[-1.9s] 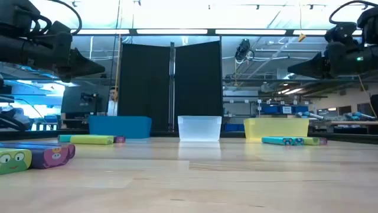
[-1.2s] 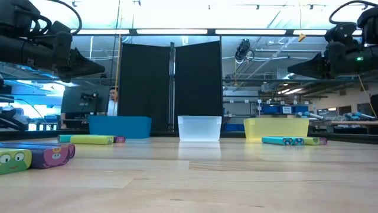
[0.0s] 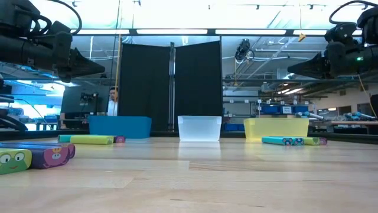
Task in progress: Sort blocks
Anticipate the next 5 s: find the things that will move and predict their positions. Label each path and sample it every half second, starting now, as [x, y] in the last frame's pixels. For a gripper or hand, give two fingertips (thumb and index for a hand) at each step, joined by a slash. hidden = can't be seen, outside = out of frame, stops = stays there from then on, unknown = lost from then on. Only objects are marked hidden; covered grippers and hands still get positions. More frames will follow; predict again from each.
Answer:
robot's left gripper: [104, 70]/[104, 70] [104, 70]/[104, 70] [104, 70]/[104, 69] [104, 68]/[104, 68] [105, 59]/[105, 59] [105, 57]/[105, 57] [105, 59]/[105, 59] [105, 60]/[105, 59] [105, 62]/[105, 62] stops
robot's right gripper: [288, 70]/[288, 70] [288, 70]/[288, 70] [288, 53]/[288, 54] [284, 62]/[284, 63] [273, 74]/[273, 74] [270, 111]/[270, 111] [272, 132]/[272, 132] [266, 134]/[266, 134] [259, 109]/[263, 111] [265, 119]/[274, 121] [263, 138]/[274, 138]

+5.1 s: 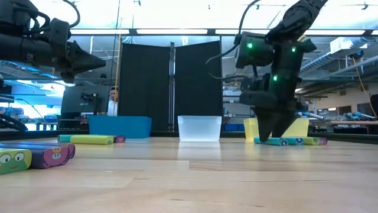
teal block: [271, 141] [270, 141] [245, 123] hidden hidden hidden hidden hidden hidden hidden hidden
human hand: outside outside outside outside outside [369, 52]/[348, 49] [369, 75]/[348, 84] [361, 70]/[344, 90] outside outside outside
robot's left gripper: [105, 64]/[105, 64] [105, 65]/[105, 65] [105, 66]/[105, 65] [105, 65]/[105, 65] [105, 65]/[105, 65] [105, 65]/[105, 64] [105, 65]/[105, 64] [105, 65]/[105, 64] [105, 65]/[105, 64] [107, 69]/[107, 69] [118, 65]/[117, 65]
robot's right gripper: [264, 142]/[275, 142] [265, 144]/[271, 144] [237, 121]/[241, 123] [203, 84]/[205, 85] [198, 109]/[198, 109] [199, 129]/[198, 128] [195, 128]/[194, 127] [195, 128]/[194, 127] [204, 104]/[204, 104] [202, 84]/[202, 84] [227, 80]/[227, 80]

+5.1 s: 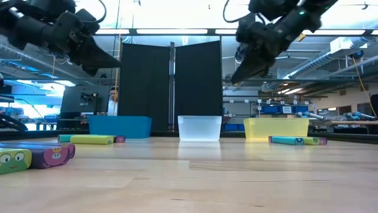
lime green block: [92, 140] [92, 140] [92, 140] [92, 140] [89, 140] [84, 140] [77, 141] [76, 141] [82, 141] [89, 141] [96, 141]
robot's left gripper: [120, 65]/[120, 64] [112, 85]/[111, 85] [97, 110]/[93, 108] [94, 120]/[85, 116] [91, 134]/[82, 133] [85, 138]/[77, 137] [78, 138]/[71, 137] [80, 139]/[72, 138] [82, 142]/[76, 143] [101, 115]/[101, 115] [100, 121]/[94, 120]
robot's right gripper: [233, 80]/[233, 81] [240, 77]/[240, 77] [239, 79]/[239, 80] [204, 87]/[204, 88] [200, 91]/[201, 92] stops

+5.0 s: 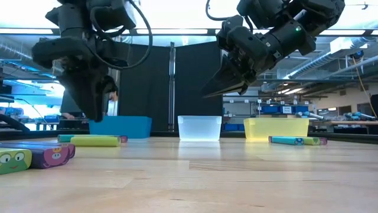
lime green block: [96, 141] [96, 141] [96, 141] [97, 133] [113, 108] [121, 97] hidden hidden hidden hidden hidden
robot's left gripper: [100, 121]/[94, 120] [103, 144]/[92, 146] [99, 147]/[94, 148] [103, 136]/[99, 137] [118, 107]/[118, 107] [117, 105]/[119, 105] [112, 123]/[116, 123] [113, 123]/[118, 124] [108, 128]/[114, 129] [108, 129]/[114, 130] [108, 124]/[117, 126]

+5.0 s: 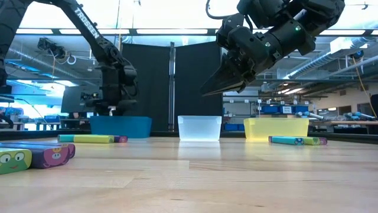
purple pig block: [38, 150] [38, 150] [38, 150] [38, 150] [38, 150] [38, 150] [28, 151] [39, 146] [87, 147] [96, 147] [97, 147]
purple pig block: [32, 156] [32, 156] [32, 156] [32, 156] [32, 156] [32, 156] [22, 158] stops
green frog block: [13, 161] [13, 161] [13, 161] [13, 161] [13, 161] [13, 161] [4, 162] stops
robot's left gripper: [108, 124]/[117, 126] [129, 98]/[136, 97] [139, 91]/[136, 84] [88, 86]/[63, 70] [61, 131]/[40, 126] [51, 136]/[50, 136] [37, 124]/[36, 123] [10, 149]/[9, 149] [74, 140]/[73, 140] [111, 113]/[96, 116] [117, 118]/[90, 124]
robot's right gripper: [201, 91]/[201, 92] [205, 93]/[205, 94] [207, 82]/[207, 84] [209, 76]/[209, 79] [210, 72]/[210, 75] [210, 73]/[210, 75] [210, 73]/[210, 75] [210, 74]/[210, 75] [211, 74]/[211, 75] [212, 76]/[212, 77] [213, 77]/[213, 79]

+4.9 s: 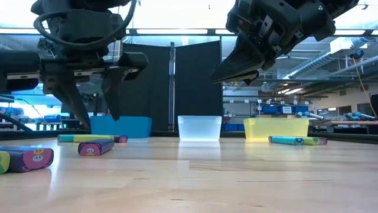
purple pig block: [96, 147] [100, 147] [106, 147] [116, 146] [118, 146] [124, 146] [136, 126] [155, 93] [174, 60] [188, 39] [194, 37]
robot's left gripper: [115, 118]/[88, 125] [112, 143]/[83, 151] [105, 148]/[85, 152] [107, 149]/[91, 151] [110, 148]/[97, 149] [112, 152]/[103, 153] [125, 129]/[118, 130] [150, 110]/[144, 109] [175, 55]/[170, 42] [180, 43]/[175, 29] [182, 44]/[175, 30]
robot's right gripper: [213, 77]/[213, 79] [214, 79]/[214, 80] [214, 79]/[214, 80] [214, 79]/[214, 80] [215, 78]/[214, 81] [216, 79]/[215, 81] [219, 79]/[218, 82] [212, 62]/[210, 68] [211, 25]/[205, 28] [205, 24]/[201, 26] [204, 24]/[201, 25]

